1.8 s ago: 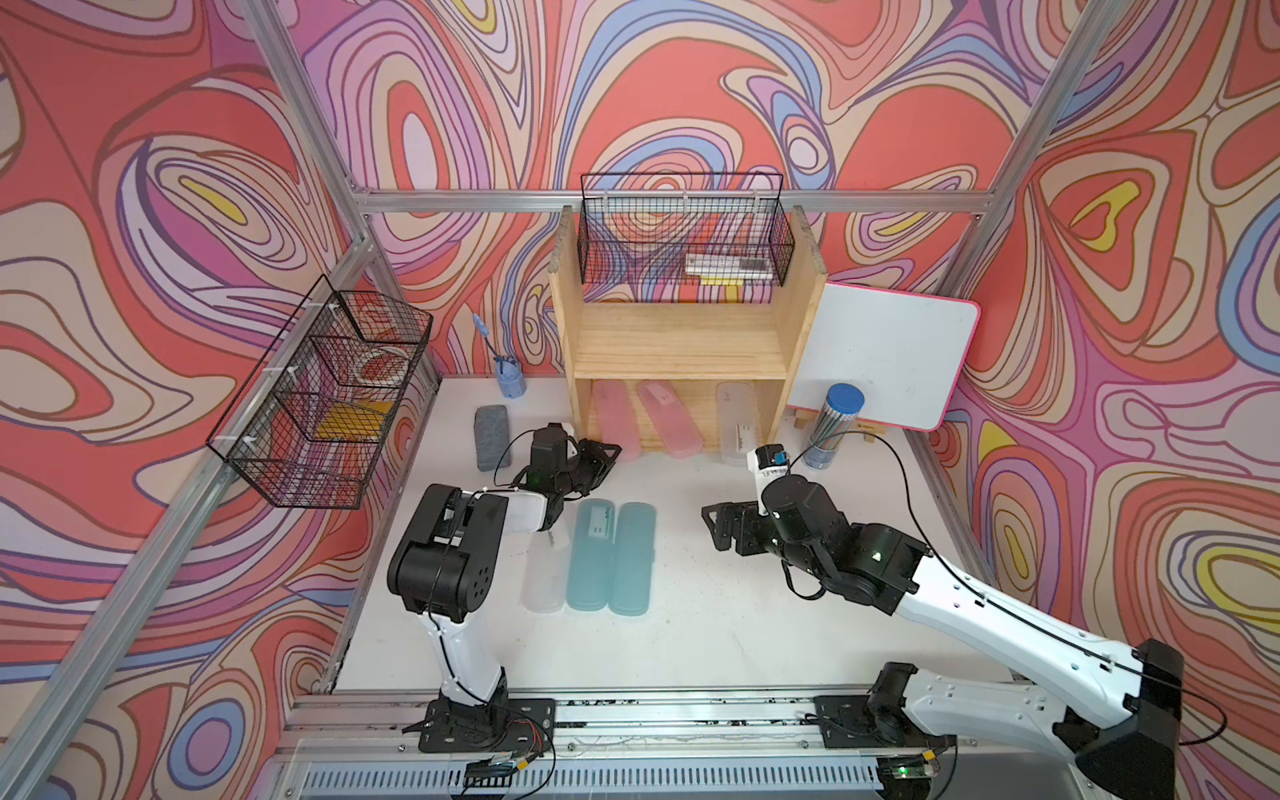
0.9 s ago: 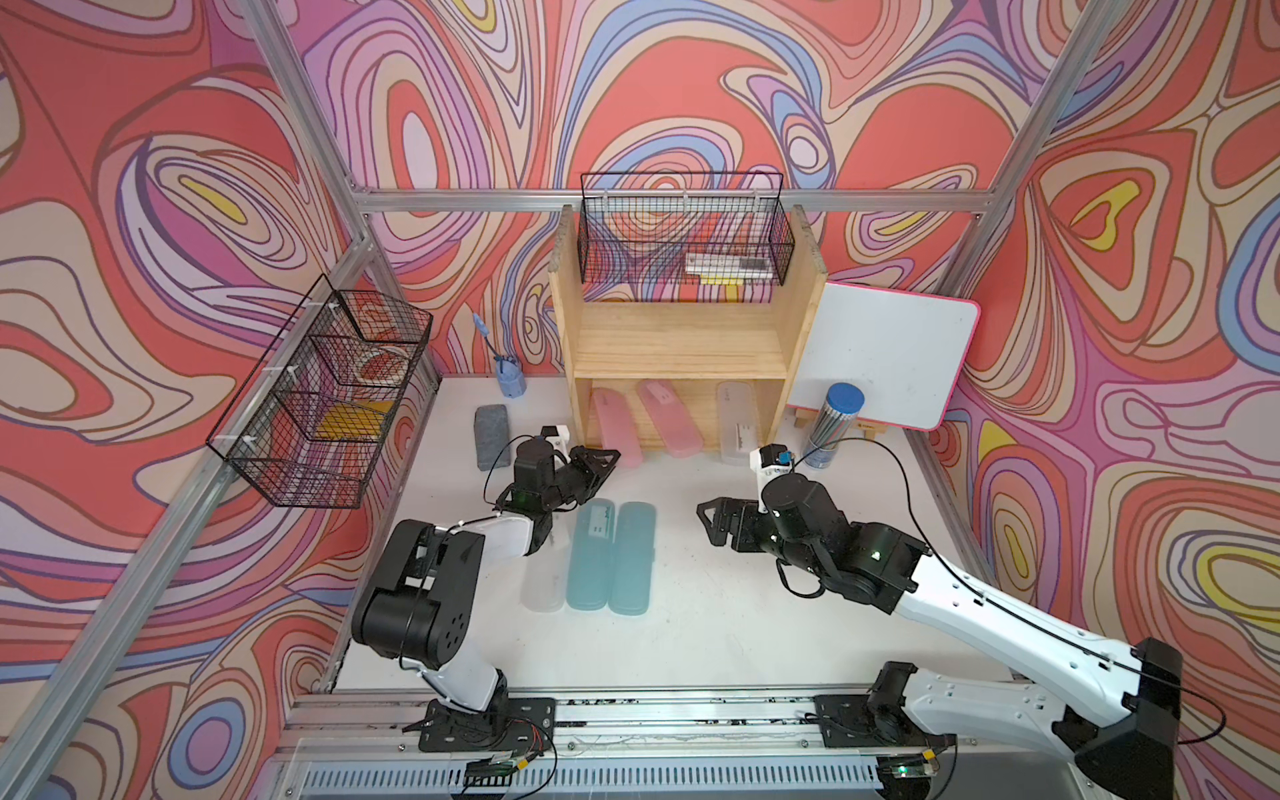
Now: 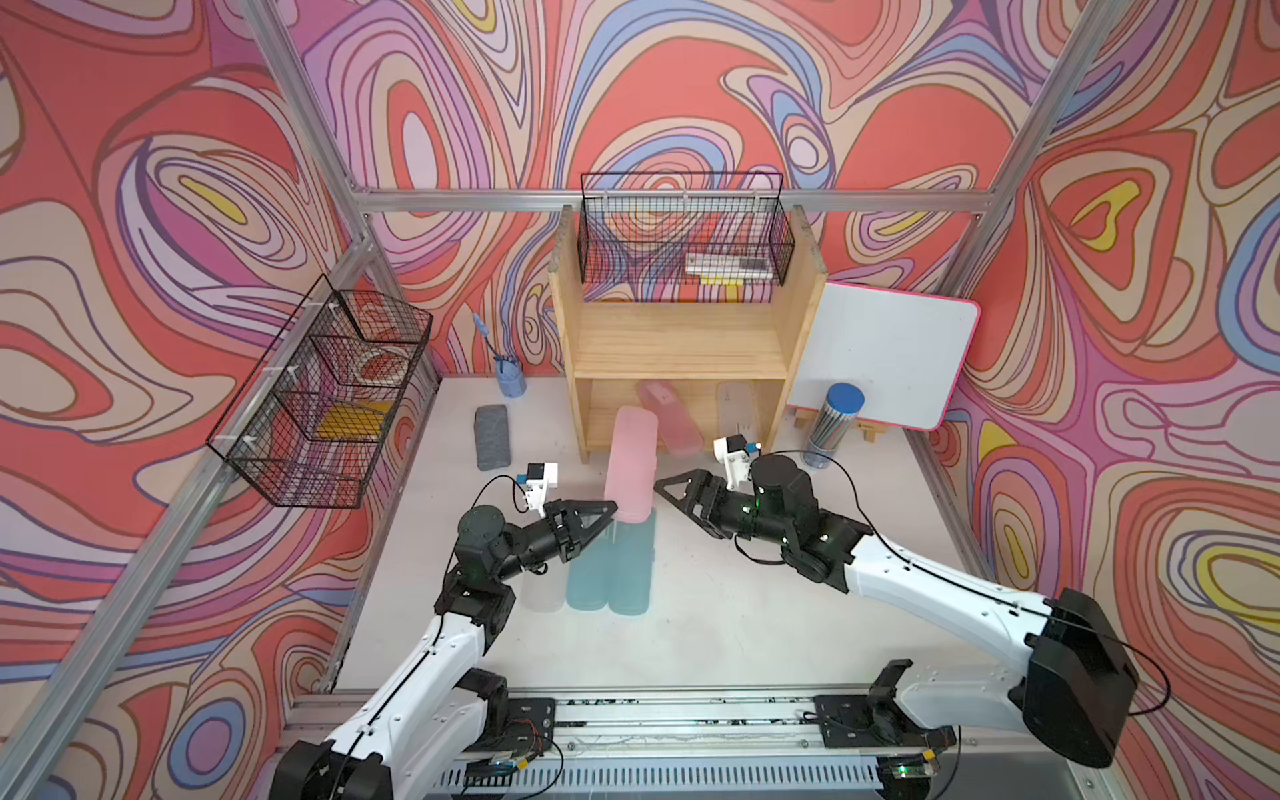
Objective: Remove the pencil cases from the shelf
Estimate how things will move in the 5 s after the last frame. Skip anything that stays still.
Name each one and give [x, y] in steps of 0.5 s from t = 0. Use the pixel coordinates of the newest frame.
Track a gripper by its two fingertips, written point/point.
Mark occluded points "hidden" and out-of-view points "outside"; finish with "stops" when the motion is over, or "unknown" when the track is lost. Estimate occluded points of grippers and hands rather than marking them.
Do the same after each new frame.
pink pencil case: [632, 466] [638, 472] [636, 470] [672, 512] [696, 550] [685, 552] [677, 557] stops
robot's left gripper: [615, 511]/[615, 507] [617, 519]/[616, 516] [619, 528]/[616, 515] [593, 551]/[610, 522] [575, 570]/[601, 537] [570, 573]/[596, 539] [569, 574]/[595, 541] [568, 574]/[595, 541] [554, 562]/[586, 532] [523, 565]/[568, 540] [518, 567]/[563, 542]
robot's right gripper: [657, 487]/[678, 504] [641, 475]/[650, 489] [637, 471]/[639, 478] [671, 513]/[678, 518] [693, 553]/[701, 557] [682, 556]/[690, 560] [666, 558]/[676, 563] [671, 553]/[698, 564] [677, 511]/[724, 515] [678, 484]/[724, 470] [672, 468]/[713, 451]

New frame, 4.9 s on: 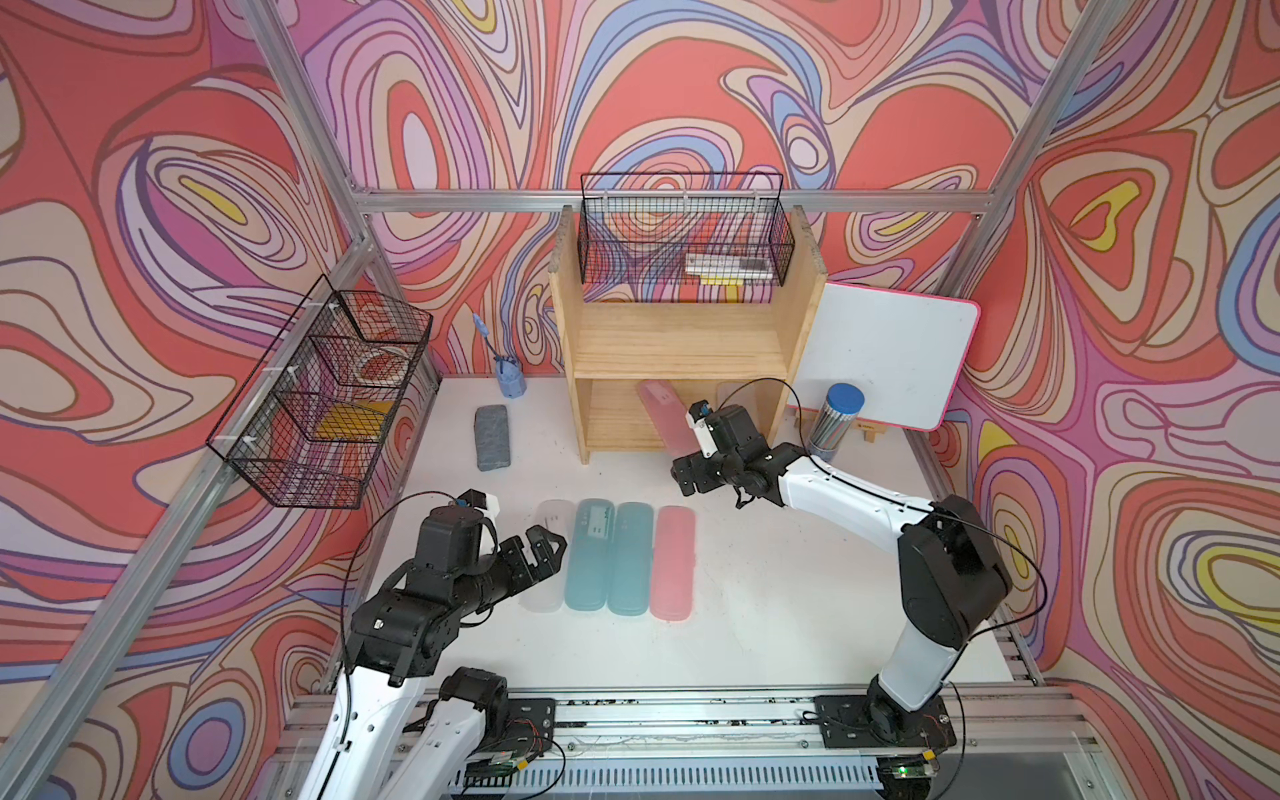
pink pencil case with label: [670, 416] [669, 415] [668, 414] [661, 409] [658, 408] [658, 408] [657, 411] [663, 429] [668, 446] [696, 484] [716, 527]
robot's right gripper: [674, 472]/[716, 455] [665, 451]/[706, 436] [663, 448]/[704, 436] [657, 446]/[697, 436] [657, 441]/[696, 435] [654, 445]/[693, 437] [655, 442]/[688, 434] [657, 446]/[690, 439] [665, 479]/[700, 471] [690, 520]/[728, 514] [709, 568]/[749, 566]

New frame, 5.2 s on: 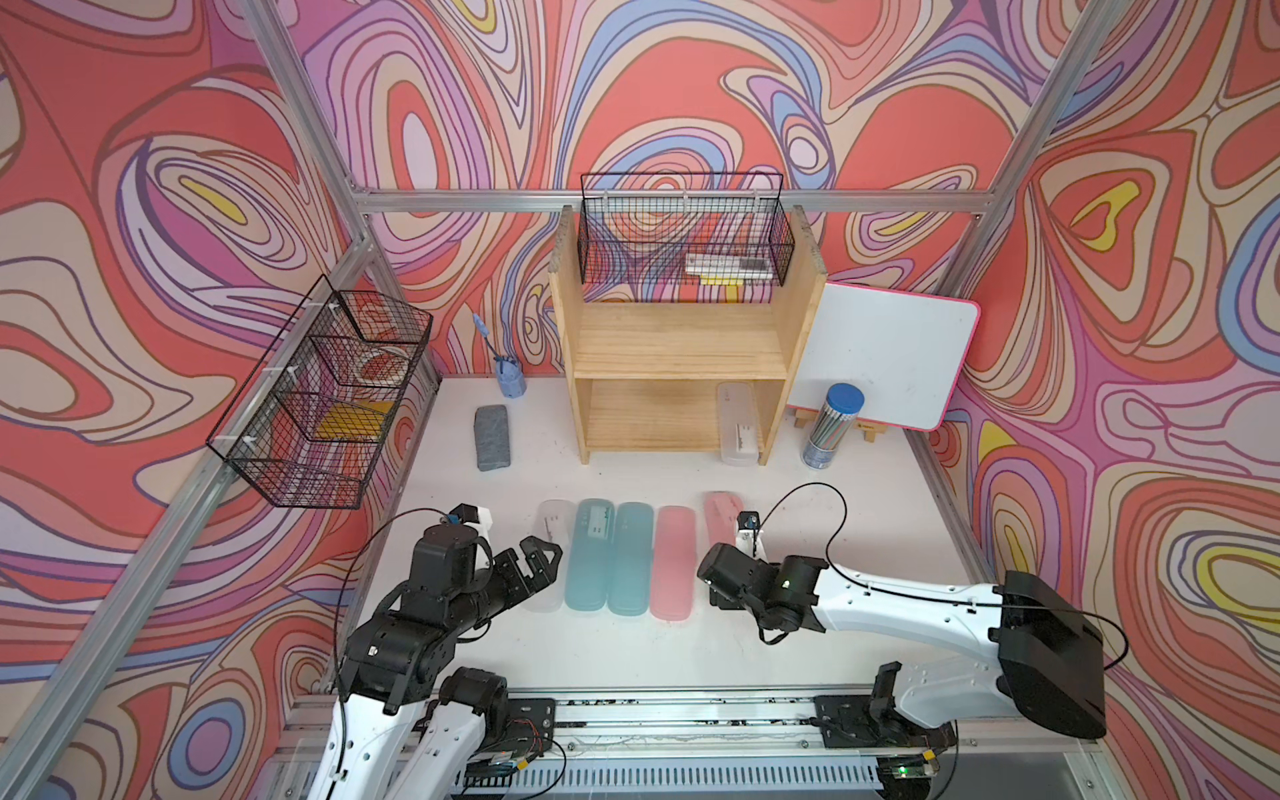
robot's right gripper: [716, 576]/[756, 576] [707, 590]/[747, 592] [703, 593]/[745, 597] [697, 582]/[748, 586] [702, 514]/[754, 516] [714, 473]/[763, 475] [712, 458]/[759, 458] [715, 449]/[761, 450] [718, 446]/[762, 448] [710, 440]/[753, 442] [709, 435]/[748, 437]

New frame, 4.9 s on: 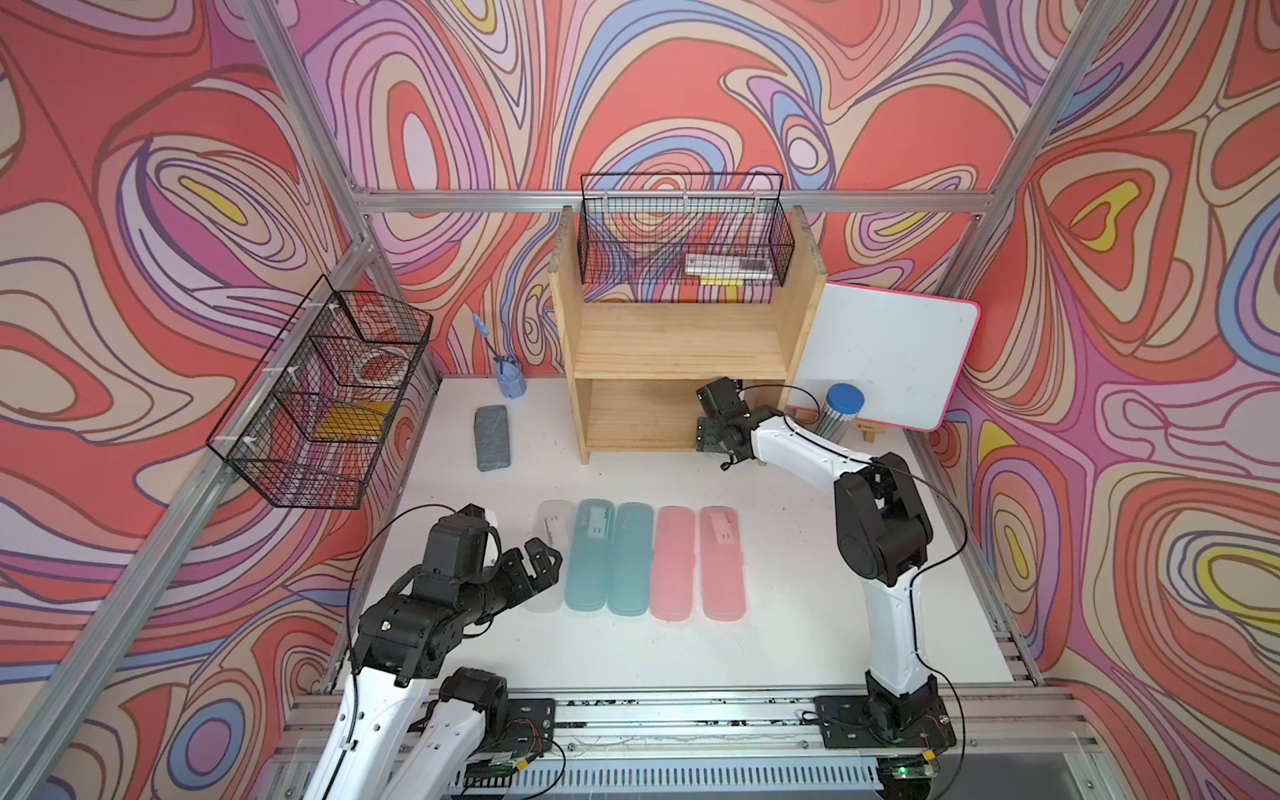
clear pencil case: [730, 410] [729, 410] [731, 421] [740, 461] [767, 510] [778, 538] [774, 555] stops
robot's left gripper: [513, 584]/[559, 556] [510, 584]/[557, 556] [509, 584]/[556, 555] [510, 584]/[556, 556] [512, 586]/[557, 557] [513, 588]/[557, 559] [513, 588]/[557, 559] [513, 588]/[558, 560] [514, 587]/[559, 559] [512, 585]/[557, 558] [496, 514]/[550, 505]
robot's right gripper: [708, 435]/[749, 437] [710, 433]/[746, 436] [713, 447]/[749, 451] [714, 485]/[753, 486] [751, 536]/[791, 538] [763, 564]/[803, 568] [754, 575]/[793, 578] [752, 577]/[791, 580] [751, 577]/[793, 579] [749, 555]/[799, 560] [772, 497]/[830, 500]

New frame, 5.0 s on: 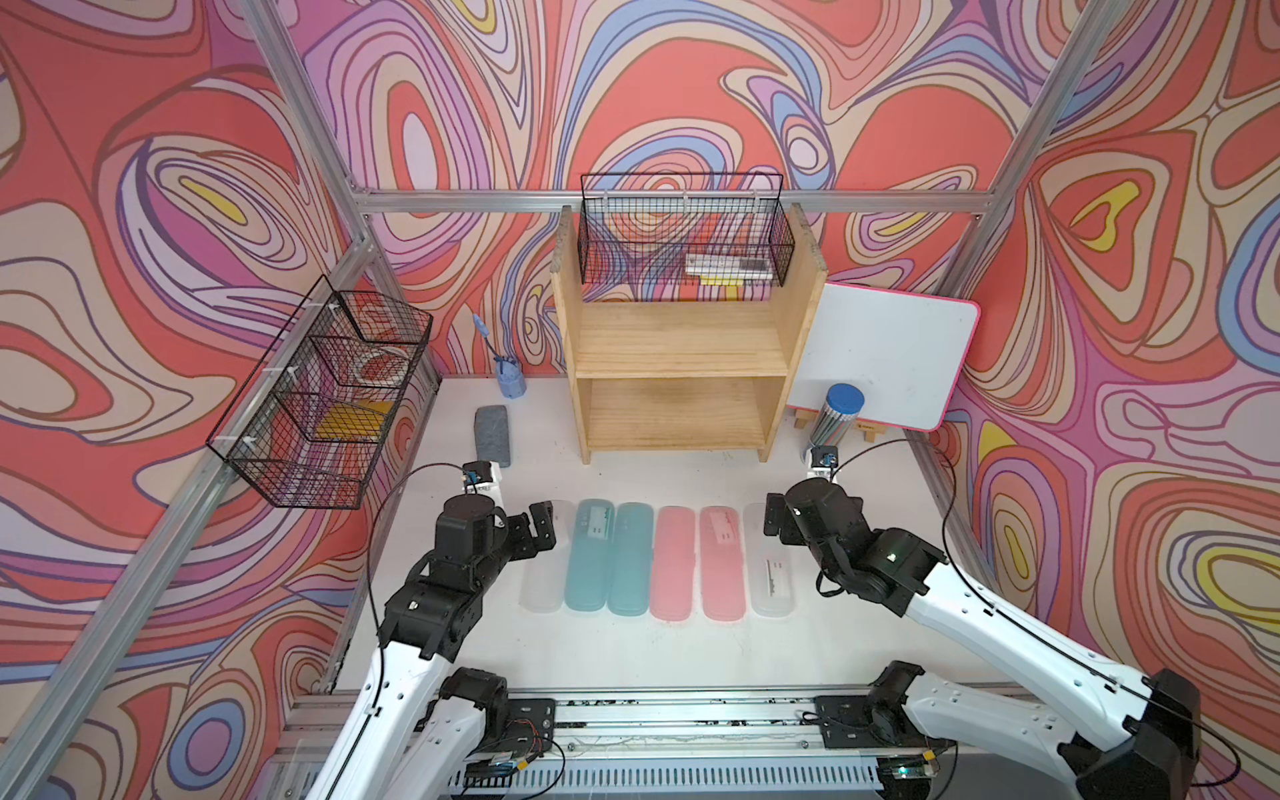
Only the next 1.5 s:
robot's left gripper: [496, 514]/[550, 505] [490, 504]/[539, 500] [501, 487]/[547, 488] [500, 482]/[547, 483]
robot's right gripper: [772, 497]/[830, 500] [810, 484]/[865, 488] [823, 467]/[874, 475] [805, 468]/[850, 471]

